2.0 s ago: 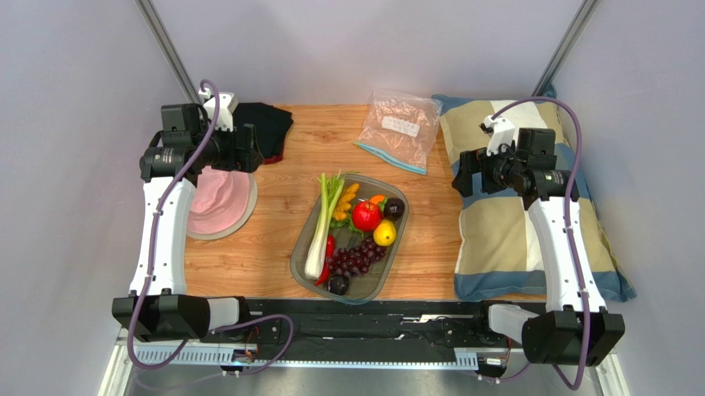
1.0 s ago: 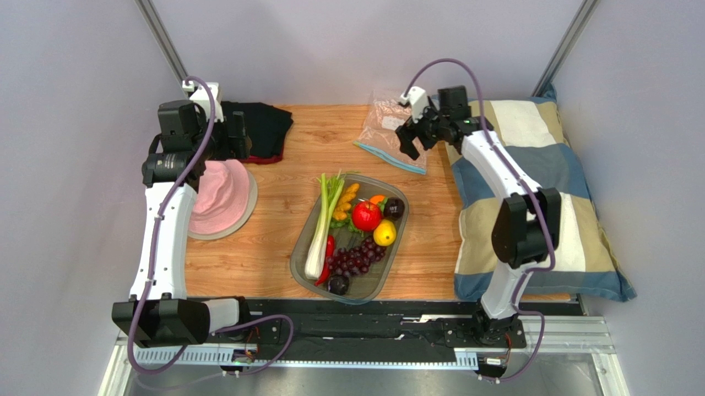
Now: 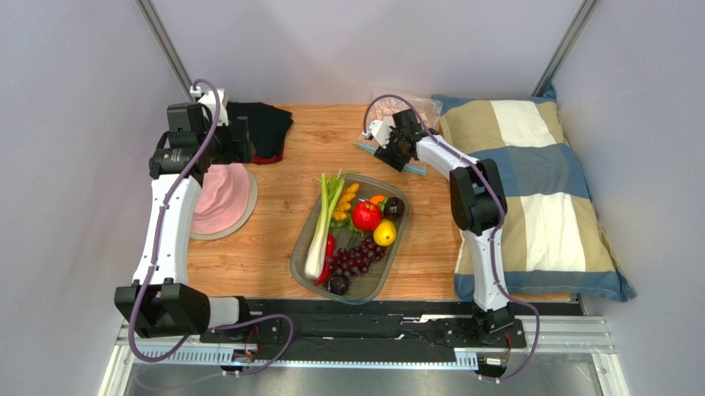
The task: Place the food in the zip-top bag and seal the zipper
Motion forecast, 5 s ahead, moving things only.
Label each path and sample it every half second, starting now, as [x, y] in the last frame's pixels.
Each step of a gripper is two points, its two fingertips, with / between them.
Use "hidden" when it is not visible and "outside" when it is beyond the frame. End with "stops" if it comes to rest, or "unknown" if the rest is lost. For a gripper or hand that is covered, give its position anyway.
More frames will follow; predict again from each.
clear zip-top bag with blue zipper: [400, 130] [399, 129] [398, 128] [399, 129] [398, 128] [400, 124] [379, 104] [352, 134] [358, 139] [362, 140] [350, 141]
left gripper: [250, 162]/[249, 119] [252, 162]/[251, 119] [257, 161]/[254, 118] [258, 163]/[254, 120] [258, 164]/[254, 121] [263, 164]/[259, 122] [303, 150]/[292, 115] [345, 146]/[321, 108] [355, 147]/[324, 113] stops
right gripper: [399, 171]/[376, 155] [402, 165]/[383, 152] [408, 147]/[391, 131] [388, 166]/[368, 146] [390, 158]/[378, 140] [391, 150]/[386, 144] [384, 102]/[383, 99] [355, 132]/[355, 129] stops

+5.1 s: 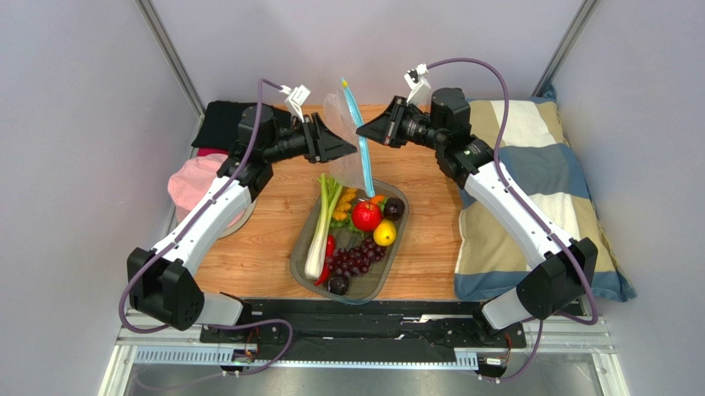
clear zip-top bag with blue zipper: [348, 141] [353, 143] [364, 146] [366, 148] [367, 147] [369, 147] [368, 148] [367, 150] [369, 152] stops
left gripper: [356, 151]/[321, 114] [364, 149]/[331, 113] [365, 150]/[338, 114] [363, 153]/[344, 119] [356, 153]/[340, 121] [362, 158]/[346, 124] [368, 161]/[351, 126] [370, 162]/[354, 130] [369, 163]/[360, 149] [368, 164]/[366, 161] [370, 167]/[368, 164]
right gripper: [357, 133]/[357, 130] [356, 137]/[356, 133] [359, 140]/[359, 137] [361, 143]/[361, 140] [362, 142]/[362, 139] [363, 141]/[363, 138] [363, 142]/[363, 139] [364, 143]/[364, 140] [367, 149]/[367, 145] [374, 161]/[374, 158] [379, 156]/[379, 152]

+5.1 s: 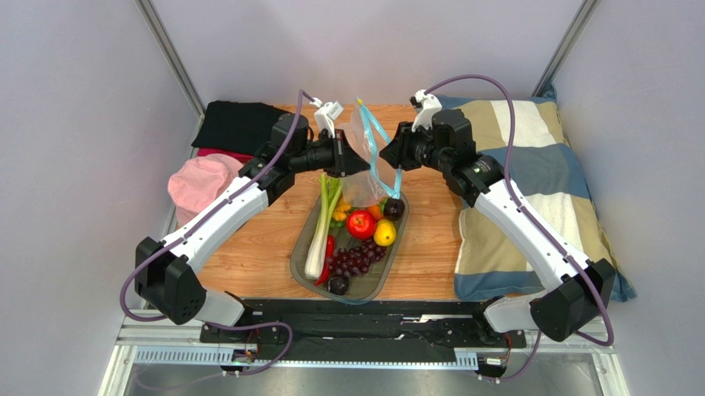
clear zip-top bag with blue zipper: [368, 157] [390, 147] [407, 143] [386, 159] [383, 161] [377, 162] [373, 163] [384, 165] [420, 163] [413, 182] [413, 194]
red apple: [361, 224] [343, 236] stops
left gripper: [370, 167]/[368, 164] [374, 153]/[359, 135] [379, 141]/[353, 102] [376, 156]/[359, 115] [370, 153]/[350, 113] [366, 156]/[353, 127] [361, 163]/[357, 156] [370, 166]/[367, 161] [387, 173]/[384, 168] [388, 182]/[372, 140] [352, 225]/[344, 195]
right gripper: [380, 155]/[380, 152] [400, 148]/[400, 144] [406, 150]/[406, 146] [385, 165]/[385, 161] [379, 166]/[379, 162] [372, 168]/[372, 164] [375, 166]/[375, 162] [391, 162]/[391, 158] [430, 157]/[430, 153] [424, 165]/[424, 161] [418, 166]/[418, 162]

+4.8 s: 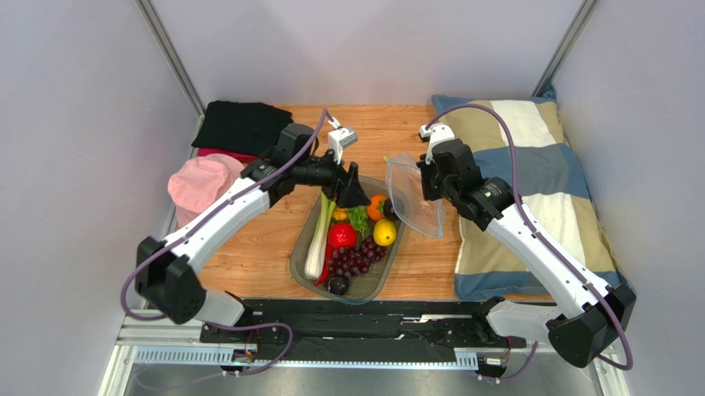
clear zip-top bag with blue zipper: [414, 196] [413, 193] [412, 193] [414, 191] [409, 175] stops
bunch of purple grapes: [357, 259] [357, 259] [356, 258] [354, 253] [358, 204] [391, 151] [407, 152] [407, 174] [413, 182] stops
yellow mango: [384, 232] [384, 232] hidden hidden [363, 259] [361, 268] stops
dark purple plum: [393, 208] [393, 208] [393, 208] [393, 209] [384, 228] [375, 236] stops
left gripper: [369, 204]/[356, 164] [350, 247]/[349, 223] [363, 268]/[371, 248] [362, 254]/[372, 242] [350, 204]/[359, 194] [384, 147]/[387, 141] [400, 149]/[402, 143] [405, 174]/[409, 166] [358, 218]/[371, 202] [330, 246]/[352, 222] [336, 248]/[355, 224]

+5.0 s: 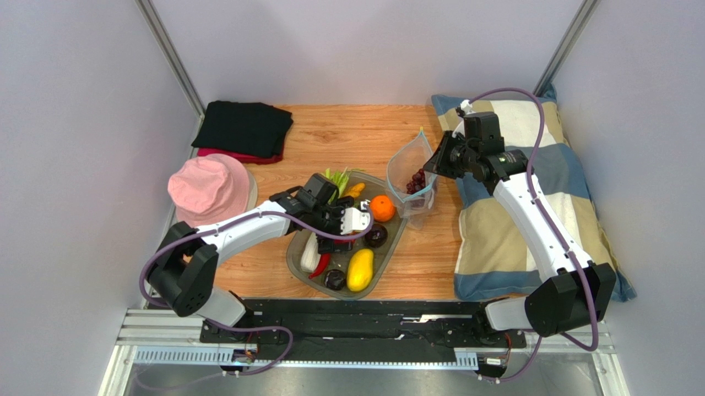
red apple: [342, 234] [362, 192] [402, 159] [412, 191] [413, 198] stops
yellow mango: [360, 270] [360, 270] [360, 270] [360, 270] [360, 270] [360, 270] [360, 264] [357, 234] [410, 129] [405, 172] [405, 173]
left gripper: [335, 251]/[354, 227] [352, 210]/[368, 184] [394, 181]/[410, 151] [399, 178]/[398, 150] [355, 265]/[377, 241] [360, 276]/[385, 252] [365, 271]/[388, 247] [357, 244]/[380, 217] [409, 153]/[411, 121] [407, 164]/[417, 129] [366, 213]/[375, 188]

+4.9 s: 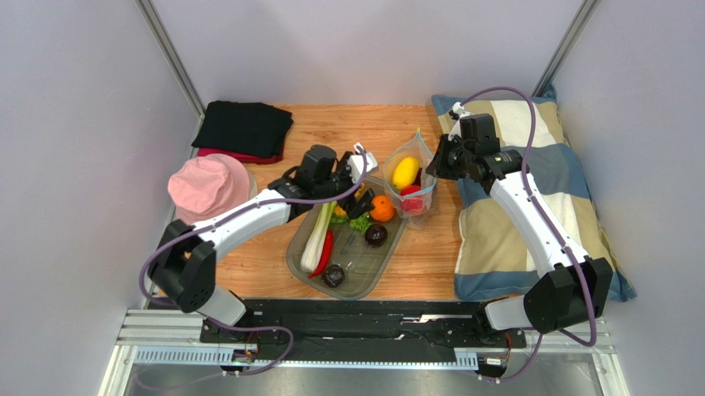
orange: [381, 208] [382, 209] [384, 211] [385, 213] [392, 167] [415, 151] [416, 165] [416, 168] stops
dark purple plum: [376, 235] [376, 235] [376, 235] [376, 236] [371, 243] [369, 246] [369, 246] [369, 239] [372, 215] [395, 180] [404, 175]
left gripper: [365, 212]/[372, 186] [374, 218]/[386, 195] [376, 221]/[393, 202] [377, 222]/[394, 205] [380, 182]/[391, 157] [402, 166]/[414, 140] [357, 216]/[372, 195] [353, 233]/[370, 216] [364, 225]/[381, 208] [385, 194]/[400, 171] [370, 201]/[382, 177]

